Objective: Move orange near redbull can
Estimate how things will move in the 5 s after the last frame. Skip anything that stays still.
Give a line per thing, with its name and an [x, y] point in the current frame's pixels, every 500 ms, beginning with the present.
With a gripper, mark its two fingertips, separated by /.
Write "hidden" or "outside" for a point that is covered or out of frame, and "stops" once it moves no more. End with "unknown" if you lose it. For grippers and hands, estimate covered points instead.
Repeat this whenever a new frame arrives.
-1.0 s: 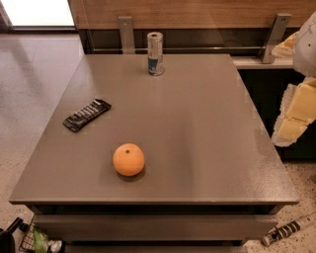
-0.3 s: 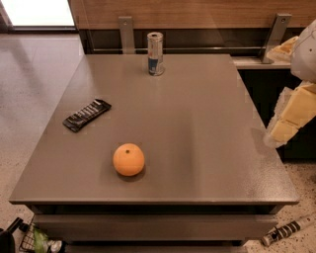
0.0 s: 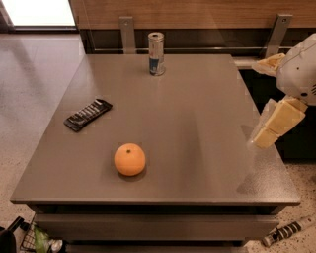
white gripper with yellow fingers: [252, 146]/[252, 67] [215, 150]/[220, 73] [196, 153]/[203, 77] [184, 157]/[193, 80] [173, 161]/[182, 83] [149, 178]/[158, 100] [133, 193]/[140, 116] [124, 186]/[130, 131] [118, 176]/[122, 143] [117, 177]/[121, 145] [117, 177]/[120, 145]

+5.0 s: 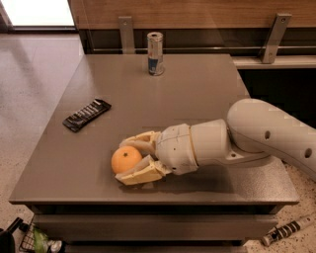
orange: [127, 162] [134, 147] [145, 122] [160, 93] [176, 75] [190, 67] [198, 68] [192, 70] [184, 73] [182, 73] [180, 73]
white gripper with yellow fingers: [117, 177]/[120, 145] [124, 161]/[127, 131] [136, 134]/[139, 108] [150, 102]/[155, 81] [166, 82]/[172, 65] [179, 71]/[186, 59] [187, 69]/[195, 60] [181, 71]/[188, 62] [173, 74]/[181, 65] [171, 75]/[179, 66] [168, 76]/[177, 67]

